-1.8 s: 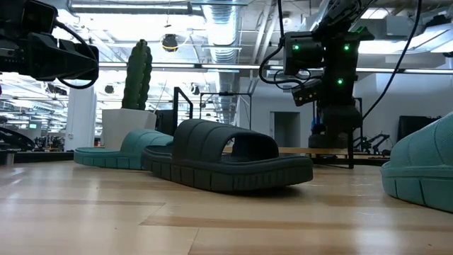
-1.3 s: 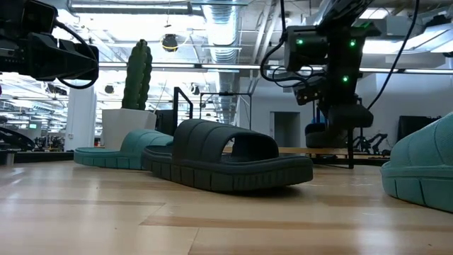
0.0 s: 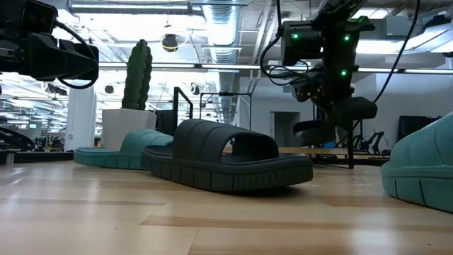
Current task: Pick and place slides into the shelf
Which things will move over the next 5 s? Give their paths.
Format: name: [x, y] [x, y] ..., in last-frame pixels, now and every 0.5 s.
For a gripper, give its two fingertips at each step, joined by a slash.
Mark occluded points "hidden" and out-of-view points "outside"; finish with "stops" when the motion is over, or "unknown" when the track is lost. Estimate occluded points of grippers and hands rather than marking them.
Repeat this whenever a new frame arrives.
robot's right gripper: [325, 133]/[325, 133] [327, 134]/[327, 134] [330, 136]/[327, 134] [340, 135]/[335, 130] [323, 121]/[321, 118] [284, 92]/[284, 92] [293, 114]/[293, 114] [300, 132]/[300, 132] [303, 132]/[303, 132] [313, 131]/[313, 131] [307, 132]/[307, 132]

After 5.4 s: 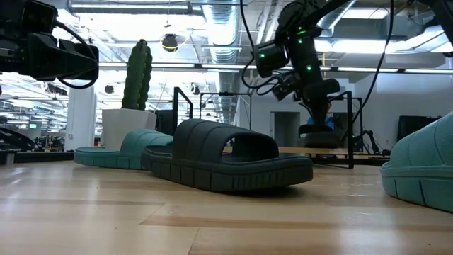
robot's right gripper: [321, 129]/[321, 129] [307, 131]/[307, 131] [310, 131]/[310, 131] [334, 138]/[334, 138] [319, 130]/[319, 130] [294, 113]/[294, 113] [288, 116]/[288, 116] [286, 125]/[286, 125] [285, 132]/[285, 132] [295, 127]/[295, 127] [251, 85]/[251, 85]

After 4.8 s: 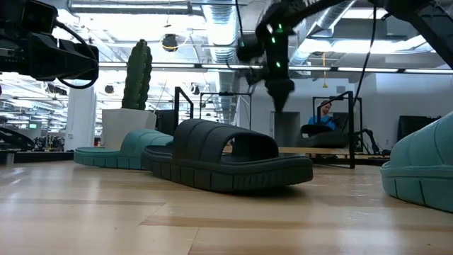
robot's left gripper: [93, 66]/[93, 66] [93, 66]/[93, 66] [93, 66]/[93, 66] [92, 66]/[92, 66] [94, 63]/[94, 63] [101, 29]/[101, 29] [107, 56]/[107, 56] [106, 51]/[106, 51] [108, 21]/[108, 21] [194, 108]/[194, 108] [190, 92]/[190, 92]
robot's right gripper: [277, 114]/[277, 114] [243, 27]/[243, 27] [275, 39]/[275, 39] [300, 19]/[300, 19] [311, 22]/[311, 22] [314, 65]/[314, 65] [318, 65]/[318, 65] [324, 63]/[324, 63] [334, 58]/[334, 58] [334, 56]/[334, 56] [336, 60]/[336, 60]

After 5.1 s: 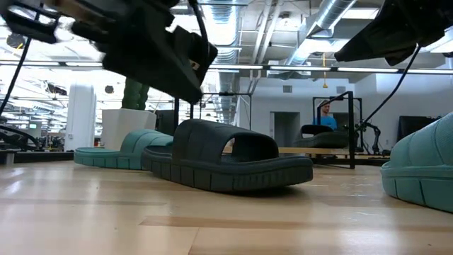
black slide sandal: [226, 157] [226, 157] [222, 157] [218, 157] [214, 157] [214, 157] [214, 157] [219, 157] [226, 156] [233, 156] [236, 156]
robot's left gripper: [201, 95]/[201, 95] [190, 94]/[190, 94] [192, 167]/[192, 167] [261, 142]/[261, 142] [274, 111]/[274, 111] [180, 99]/[180, 99] [121, 143]/[121, 143] [119, 170]/[119, 170] [153, 172]/[153, 172] [208, 115]/[208, 115] outside
robot's right gripper: [336, 59]/[336, 59] [337, 59]/[337, 59] [348, 54]/[348, 54] [361, 41]/[361, 41] [357, 46]/[357, 46] [358, 47]/[358, 47] [358, 47]/[358, 47] [358, 47]/[358, 47] [358, 47]/[358, 47] [359, 46]/[359, 46] [285, 36]/[283, 42]

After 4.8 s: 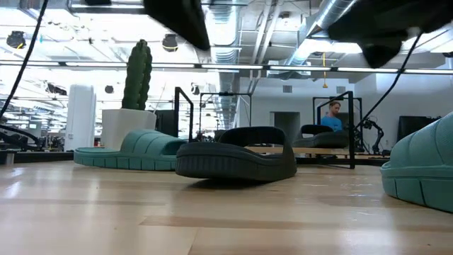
black slide sandal: [236, 156] [236, 156] [239, 157] [241, 159] [243, 160] [263, 157] [326, 126] [281, 75] [258, 34] [267, 28] [263, 51]
robot's left gripper: [205, 49]/[205, 49] outside outside outside outside outside outside outside outside outside outside
robot's right gripper: [323, 38]/[323, 38] [246, 42]/[245, 53] [213, 80]/[215, 88] [221, 159]/[223, 160] [230, 191]/[231, 191] [271, 184]/[271, 184] [333, 93]/[333, 93] [272, 8]/[272, 8] outside outside outside

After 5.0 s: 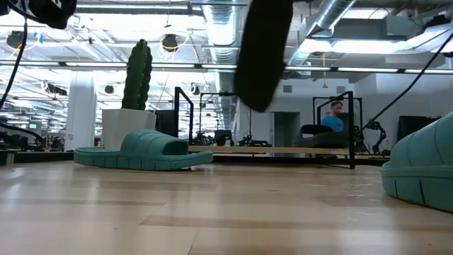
black slide sandal: [263, 51] [273, 84] [265, 101] [271, 108] [276, 116] [281, 116] [283, 115] [283, 115] [283, 123] [283, 132] [283, 135]
robot's left gripper: outside outside [122, 1]/[122, 1] [124, 7]/[124, 7] [124, 11]/[124, 11] [123, 17]/[123, 17] [122, 20]/[122, 20] [122, 20]/[122, 20] [122, 20]/[122, 20] [121, 23]/[121, 23] [121, 26]/[121, 26]
robot's right gripper: outside [280, 42]/[279, 42] [271, 65]/[271, 65] [277, 86]/[277, 86] [285, 87]/[285, 87] [291, 86]/[291, 86] [295, 86]/[295, 86] [295, 86]/[294, 87] [296, 86]/[293, 88] [284, 85]/[284, 86] [267, 137]/[267, 137]

